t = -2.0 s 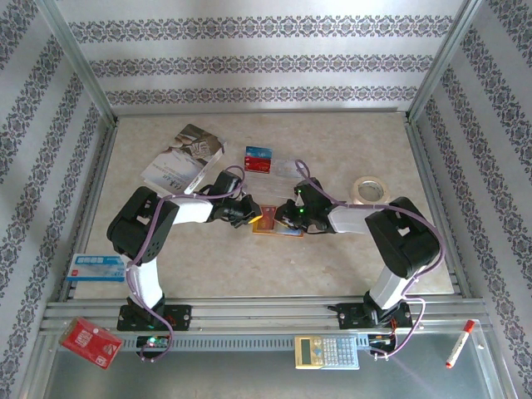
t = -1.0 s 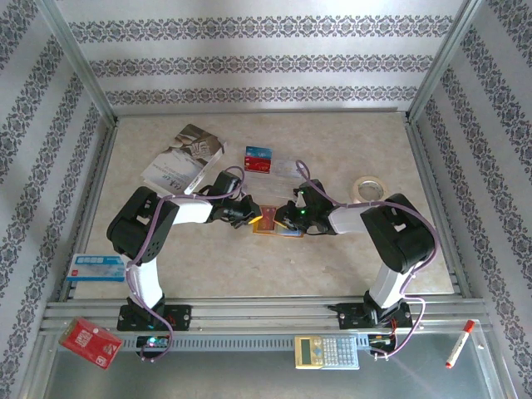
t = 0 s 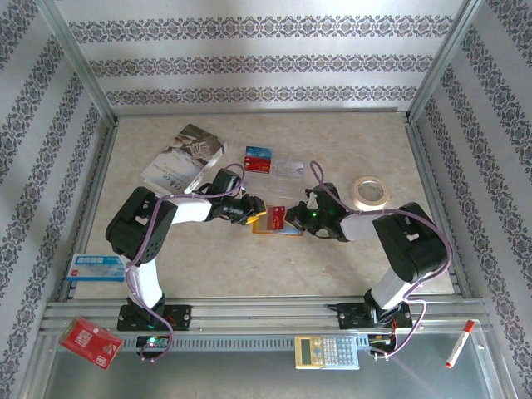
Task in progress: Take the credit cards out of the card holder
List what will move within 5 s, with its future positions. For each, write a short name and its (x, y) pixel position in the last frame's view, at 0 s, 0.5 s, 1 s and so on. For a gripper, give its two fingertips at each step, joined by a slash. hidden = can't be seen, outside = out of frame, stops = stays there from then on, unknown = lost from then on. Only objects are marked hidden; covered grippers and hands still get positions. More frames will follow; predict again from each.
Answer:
red credit card: (277, 218) (289, 204) (282, 198) (276, 188) (272, 179) (269, 171) (265, 164) (261, 160) (256, 156) (256, 161) (257, 163)
robot's left gripper: (258, 218)/(265, 213) (261, 210)/(269, 204) (261, 203)/(273, 193) (275, 191)/(277, 187) (272, 172)/(272, 171) (269, 168)/(269, 168) (241, 183)/(249, 172) (204, 198)/(224, 185) (202, 200)/(222, 187) (207, 206)/(227, 192) (209, 209)/(228, 194)
robot's right gripper: (284, 219)/(285, 219) (296, 206)/(296, 206) (290, 198)/(290, 199) (285, 189)/(286, 189) (279, 177)/(280, 182) (278, 172)/(278, 174) (274, 174)/(274, 174) (272, 169)/(273, 169) (264, 155)/(265, 155) (263, 158)/(263, 157) (264, 161)/(264, 160)

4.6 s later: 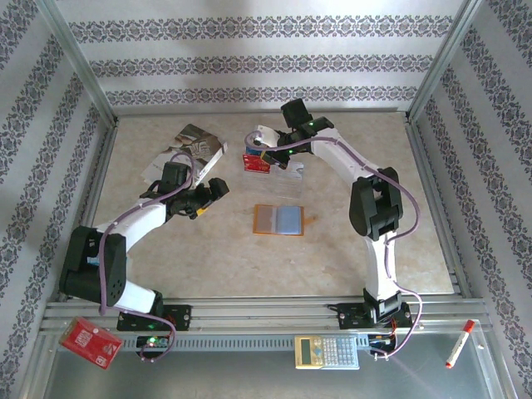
orange card holder: (278, 220) (278, 220) (278, 220) (278, 220) (278, 220) (278, 219) (278, 218) (274, 215) stops
robot's left gripper: (208, 207)/(227, 192) (209, 208)/(228, 193) (211, 208)/(229, 193) (211, 207)/(230, 193) (244, 210)/(257, 203) (258, 217)/(268, 212) (261, 218)/(269, 214) (268, 216)/(275, 213) (225, 178)/(244, 170) (150, 174)/(182, 165) (134, 194)/(165, 186)
robot's right gripper: (264, 159)/(264, 158) (264, 159)/(265, 158) (264, 162)/(265, 159) (265, 147)/(267, 143) (286, 176)/(294, 175) (291, 216)/(299, 218) (293, 219)/(301, 221) (286, 217)/(294, 220) (315, 173)/(335, 176) (364, 163)/(397, 170) (369, 195)/(399, 205)

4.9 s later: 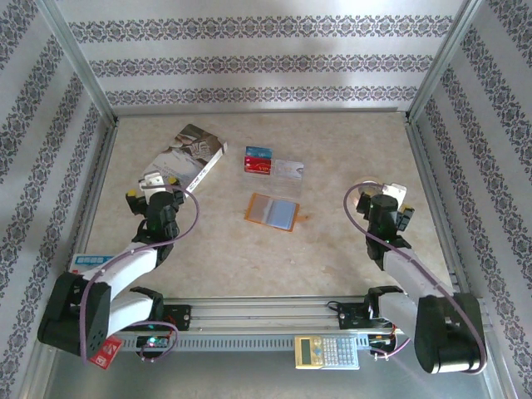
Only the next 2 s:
robot's left gripper: (136, 190)/(167, 181) (151, 191)/(181, 189) (151, 190)/(180, 189) (155, 184)/(183, 184) (160, 184)/(188, 185)
robot's right gripper: (371, 196)/(401, 206) (355, 186)/(384, 191) (348, 185)/(376, 188) stops

